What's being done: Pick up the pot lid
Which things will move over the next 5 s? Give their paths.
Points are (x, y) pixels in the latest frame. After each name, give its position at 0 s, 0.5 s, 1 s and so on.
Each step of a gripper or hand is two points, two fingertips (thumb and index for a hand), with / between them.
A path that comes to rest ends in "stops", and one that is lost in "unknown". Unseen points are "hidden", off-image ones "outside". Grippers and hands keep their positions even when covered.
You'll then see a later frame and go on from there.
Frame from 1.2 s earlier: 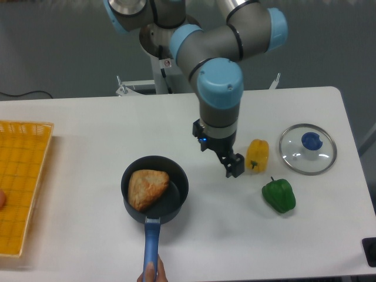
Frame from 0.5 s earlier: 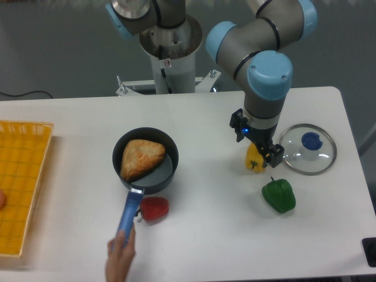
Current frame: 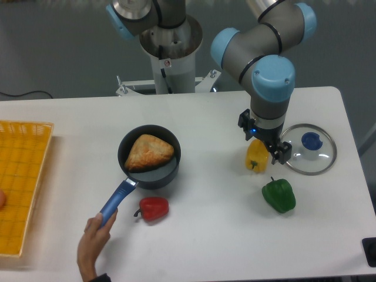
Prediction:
dark saucepan with blue handle: (145, 163) (140, 160) stops
human hand: (99, 214)/(116, 210) (85, 199)/(106, 198) (75, 197)/(98, 191) outside outside outside outside outside outside outside outside
gripper: (275, 161)/(250, 139) (288, 156)/(266, 134) (307, 153)/(289, 129) (316, 156)/(301, 131) (323, 158)/(307, 134) (323, 157)/(306, 133) (322, 154)/(306, 130) (321, 157)/(305, 133) (321, 157)/(305, 134) (319, 157)/(305, 135) (317, 155)/(305, 137)

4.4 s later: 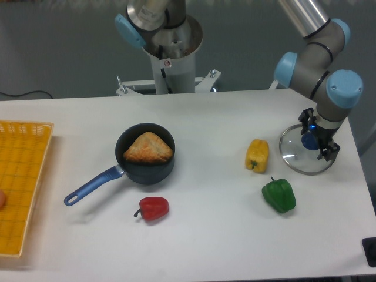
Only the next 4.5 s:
glass pot lid with blue knob: (308, 149) (308, 151) (309, 152) (309, 152) (312, 152) (314, 149) (310, 145) (298, 144) (278, 150) (265, 156)
gripper: (319, 157)/(304, 134) (318, 156)/(305, 136) (315, 154)/(304, 138) (314, 153)/(306, 141) (316, 152)/(309, 142) (319, 150)/(312, 141) (314, 145)/(308, 136) (306, 144)/(299, 134) (280, 150)/(273, 141) (263, 159)/(256, 149)

